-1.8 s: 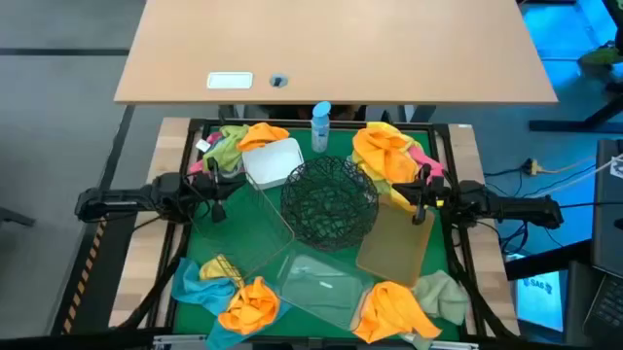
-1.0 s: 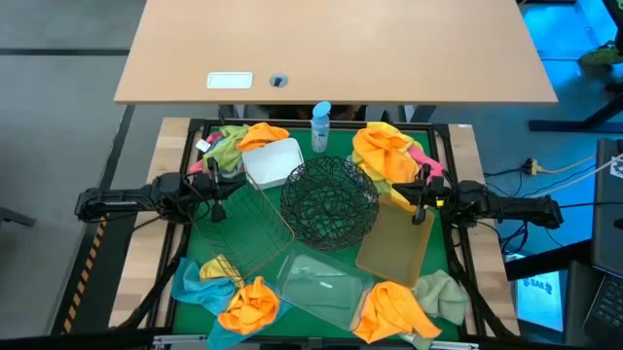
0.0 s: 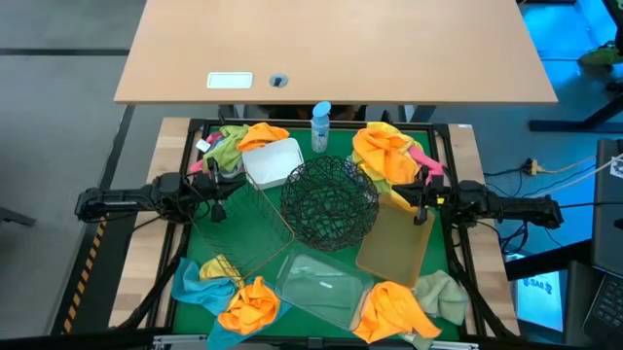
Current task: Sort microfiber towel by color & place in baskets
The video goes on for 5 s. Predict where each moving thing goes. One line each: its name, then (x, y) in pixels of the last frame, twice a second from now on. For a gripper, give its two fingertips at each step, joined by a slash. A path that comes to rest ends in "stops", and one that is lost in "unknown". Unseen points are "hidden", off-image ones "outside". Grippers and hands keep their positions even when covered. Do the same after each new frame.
orange microfiber towel: (384, 153) (384, 153) (384, 153) (384, 153) (384, 153) (384, 153) (383, 152) (377, 150) (372, 149) (366, 148) (351, 172)
robot's right gripper: (392, 188)/(392, 188) (396, 185)/(396, 185) (404, 178)/(404, 169) (387, 167)/(395, 157) (388, 172)/(398, 163) (385, 178)/(394, 169) (385, 175)/(393, 167) (387, 171)/(388, 171) (379, 149)/(379, 148) (375, 135)/(375, 135) (358, 149)/(358, 149)

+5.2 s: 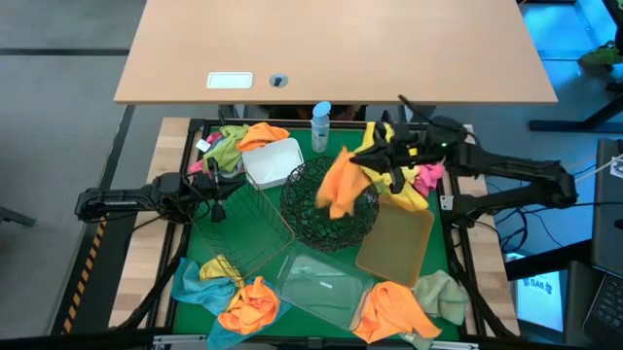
orange microfiber towel: (343, 184) (329, 202) (324, 204) (319, 207) stops
robot's left gripper: (246, 183)/(246, 183) (246, 183)/(246, 183) (246, 183)/(246, 183) (246, 181)/(246, 183) (238, 168)/(239, 173) (226, 143)/(229, 147) (243, 127)/(247, 131) (253, 131)/(256, 134) (253, 136)/(256, 139) (251, 140)/(253, 143) (263, 131)/(263, 131)
robot's right gripper: (350, 159)/(350, 159) (334, 179)/(334, 178) (326, 190)/(326, 190) (325, 192)/(326, 190) (326, 196)/(327, 187) (326, 196)/(327, 186) (331, 191)/(332, 181) (355, 180)/(358, 168) stops

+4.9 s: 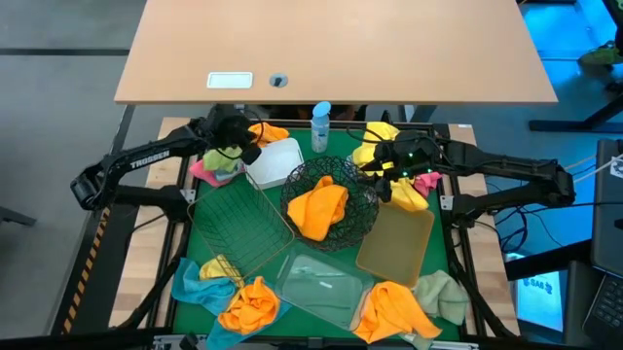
orange microfiber towel: (264, 135) (276, 145) (292, 172) (303, 187) (319, 185) (318, 199) stops
robot's left gripper: (259, 135)/(259, 135) (279, 125)/(279, 125) (287, 144)/(287, 144) (302, 148)/(302, 148) (309, 149)/(309, 149) (325, 174)/(325, 174) (331, 192)/(331, 194) (332, 191)/(332, 198) (332, 191)/(333, 197) (332, 191)/(332, 197) (333, 181)/(334, 188)
robot's right gripper: (358, 181)/(361, 170) (358, 181)/(361, 170) (362, 170)/(367, 159) (373, 175)/(379, 164) (381, 179)/(387, 168) (383, 180)/(389, 169) (389, 185)/(396, 175) (397, 189)/(404, 180) (395, 188)/(398, 184) (391, 181)/(391, 180) (381, 159)/(381, 159)

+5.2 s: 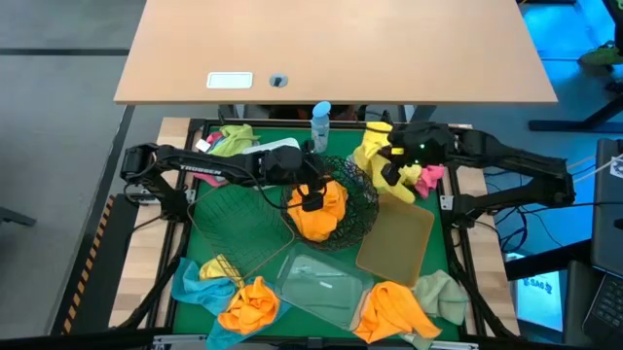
yellow microfiber towel: (384, 172) (367, 171) (363, 170) (352, 176) (348, 172) (328, 158) (310, 158) (291, 158) (276, 158) stops
robot's left gripper: (339, 170)/(340, 177) (345, 157)/(347, 165) (344, 151)/(347, 167) (346, 153)/(348, 170) (344, 154)/(345, 159) (327, 137)/(327, 137) (287, 110)/(288, 110) (269, 126)/(270, 126) (288, 146)/(288, 146) (269, 141)/(269, 141) (286, 145)/(287, 146)
robot's right gripper: (377, 151)/(378, 151) (366, 153)/(366, 153) (360, 156)/(360, 156) (341, 158)/(341, 158) (341, 159)/(341, 159) (341, 157)/(343, 147) (349, 155)/(353, 143) (355, 159)/(360, 147) stops

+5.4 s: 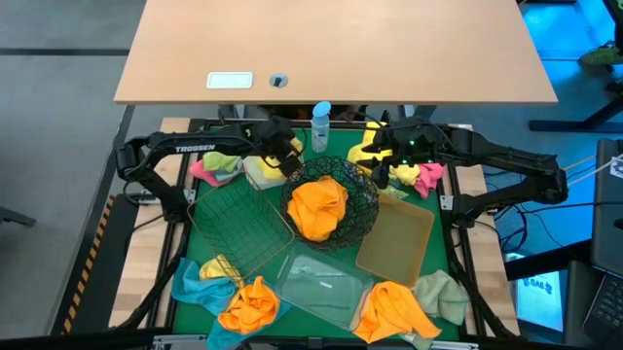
robot's left gripper: (292, 149)/(292, 149) (276, 154)/(276, 154) (275, 148)/(278, 153) (278, 142)/(281, 148) (272, 144)/(275, 151) (269, 142)/(273, 149) (272, 153)/(276, 163) (273, 145)/(277, 155) (274, 138)/(278, 148) (277, 136)/(280, 147) (281, 151)/(283, 161)
robot's right gripper: (358, 162)/(363, 151) (360, 161)/(365, 150) (361, 160)/(367, 148) (362, 161)/(368, 149) (362, 161)/(368, 150) (363, 161)/(368, 150) (363, 161)/(368, 150) (363, 161)/(368, 150) (366, 161)/(372, 150) (380, 144)/(388, 135) (388, 153)/(396, 146)

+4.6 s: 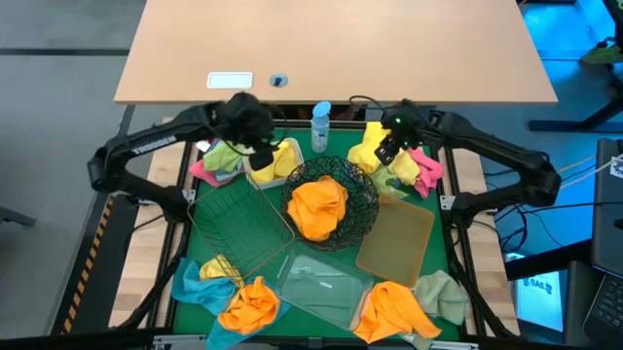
yellow microfiber towel: (373, 148) (373, 148) (372, 149) (372, 150) (371, 146) (366, 140) (344, 152) (327, 165) (317, 174) (318, 173) (317, 161)
robot's left gripper: (275, 138)/(279, 149) (282, 151)/(285, 162) (287, 155)/(289, 166) (287, 155)/(289, 166) (290, 152)/(293, 163) (305, 143)/(307, 155) (316, 135)/(318, 148) (320, 146)/(321, 161) (322, 154)/(322, 169) (322, 158)/(323, 164) (316, 142)/(316, 143)
robot's right gripper: (382, 144)/(391, 136) (388, 154)/(396, 147) (387, 159)/(395, 151) (390, 158)/(393, 155) (391, 143)/(391, 143) (366, 122)/(367, 122) (349, 138)/(349, 137) (333, 154)/(333, 154) (322, 148)/(322, 148) (322, 149)/(322, 147) (330, 146)/(334, 130)

